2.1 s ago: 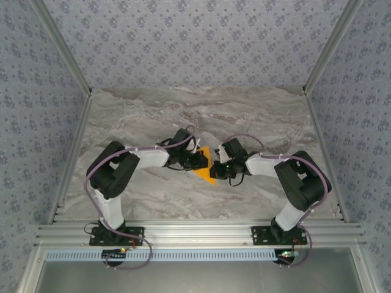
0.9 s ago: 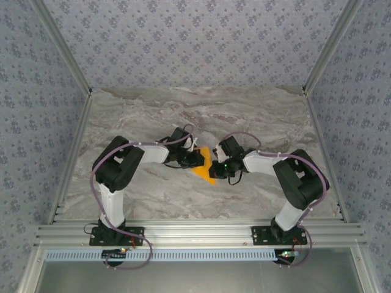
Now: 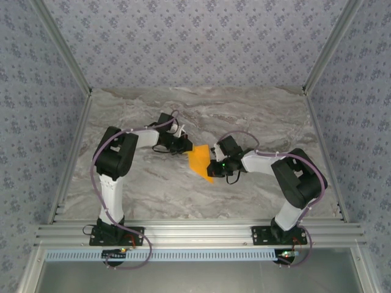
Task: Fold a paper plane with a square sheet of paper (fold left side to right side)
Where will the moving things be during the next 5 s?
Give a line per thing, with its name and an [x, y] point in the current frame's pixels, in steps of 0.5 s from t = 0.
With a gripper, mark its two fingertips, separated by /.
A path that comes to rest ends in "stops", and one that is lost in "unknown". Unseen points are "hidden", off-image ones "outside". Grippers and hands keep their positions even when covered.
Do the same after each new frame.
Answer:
orange folded paper: [200, 161] [200, 161] [201, 161] [201, 162] [202, 162] [200, 154] [199, 144] [201, 144] [203, 145] [204, 152] [204, 164]
robot's left gripper: [192, 150]/[192, 150] [180, 137]/[180, 137] [175, 146]/[181, 143] [194, 154]/[199, 152] [196, 150]/[202, 148] [200, 146]/[200, 146] [196, 122]/[196, 122] [196, 121]/[196, 121] [195, 124]/[197, 124] [164, 134]/[177, 133] [143, 138]/[160, 137]
robot's right gripper: [209, 175]/[209, 175] [209, 175]/[209, 175] [207, 172]/[215, 172] [219, 167]/[232, 165] [225, 169]/[238, 167] [226, 169]/[241, 170] [224, 157]/[231, 157] [202, 159]/[206, 155] [204, 154]/[205, 153] [213, 164]/[213, 164] [214, 167]/[214, 167]

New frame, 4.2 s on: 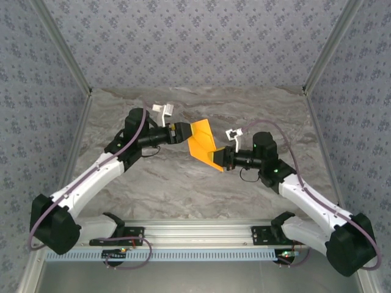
orange folded paper: [203, 145] [204, 157] [204, 168] [204, 180] [205, 181] [205, 181] [203, 177] [201, 172] [199, 168] [200, 169] [204, 170]
robot's left gripper: [187, 130]/[195, 129] [152, 136]/[167, 135] [143, 139]/[159, 137] [148, 147]/[163, 143] [175, 165]/[187, 161] [194, 170]/[203, 168] [199, 162]/[199, 162] [195, 156]/[195, 156] [195, 155]/[195, 155] [189, 160]/[195, 159] [182, 161]/[194, 164]
robot's right gripper: [208, 155]/[208, 154] [218, 168]/[218, 168] [212, 172]/[212, 172] [201, 192]/[206, 178] [212, 171]/[229, 162] [224, 169]/[236, 169] [220, 167]/[228, 167] [208, 164]/[210, 162] [204, 166]/[205, 165] [207, 168]/[207, 168] [211, 168]/[212, 168]

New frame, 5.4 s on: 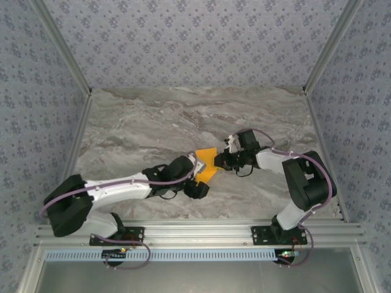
orange folded paper: [206, 167] [206, 167] [206, 168] [206, 168] [207, 168] [208, 168] [211, 166] [211, 166] [211, 160] stops
robot's left gripper: [194, 180]/[206, 188] [201, 177]/[214, 187] [199, 179]/[209, 186] [201, 181]/[206, 185] [203, 183]/[204, 183] [206, 182]/[206, 182] [209, 180]/[209, 180] [209, 180]/[209, 180] [211, 172]/[211, 172] stops
robot's right gripper: [212, 165]/[212, 166] [211, 166]/[212, 166] [211, 166]/[211, 167] [211, 168]/[212, 168] [211, 166]/[211, 166] [210, 161]/[215, 164] [223, 155]/[233, 160] [222, 160]/[232, 164] [214, 160]/[225, 163] [207, 153]/[218, 157] [203, 152]/[214, 157]

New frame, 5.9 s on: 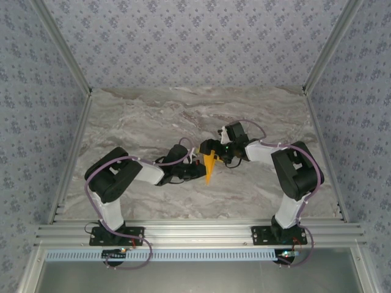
robot's left gripper: [207, 172]/[207, 172] [207, 172]/[207, 172] [207, 173]/[207, 173] [207, 174]/[207, 174] [207, 173]/[207, 173] [206, 173]/[209, 172] [205, 174]/[209, 173] [209, 167]/[212, 166] [209, 168]/[210, 168] [210, 172]/[214, 172] [211, 172]/[219, 172]
robot's right gripper: [200, 152]/[214, 158] [199, 152]/[214, 158] [210, 153]/[224, 158] [203, 149]/[217, 156] [201, 149]/[215, 155] [201, 149]/[216, 155] [202, 149]/[216, 155] [203, 151]/[215, 156] [206, 150]/[220, 157] [217, 152]/[230, 160] [217, 156]/[229, 164]

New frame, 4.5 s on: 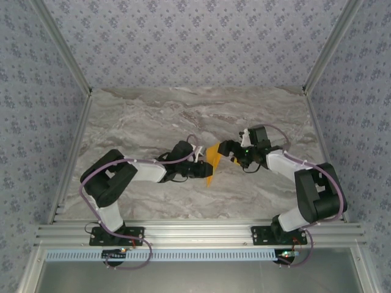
robot's left gripper: [210, 172]/[214, 172] [211, 172]/[219, 172] [213, 169]/[216, 170] [212, 172]/[222, 178] [210, 171]/[220, 178] [214, 165]/[226, 172] [216, 165]/[220, 168] [218, 167]/[219, 167] [214, 169]/[214, 169] [217, 165]/[217, 165] [218, 165]/[218, 165]
robot's right gripper: [217, 151]/[230, 160] [217, 156]/[229, 164] [219, 161]/[224, 164] [220, 160]/[222, 162] [221, 154]/[223, 156] [220, 154]/[222, 156] [220, 155]/[222, 156] [220, 149]/[226, 154] [228, 144]/[235, 150] [222, 146]/[231, 154] [216, 147]/[225, 155]

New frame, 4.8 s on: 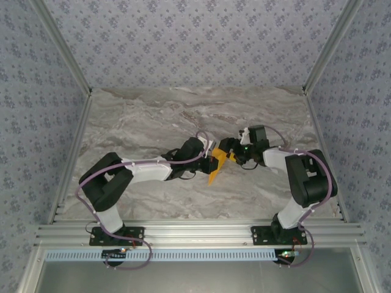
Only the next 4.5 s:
robot's right gripper: [218, 148]/[226, 155] [216, 148]/[225, 156] [214, 149]/[224, 157] [214, 150]/[224, 157] [213, 151]/[225, 157] [212, 150]/[223, 157] [217, 141]/[229, 148] [226, 147]/[237, 156] [220, 146]/[231, 156] [217, 143]/[228, 153]

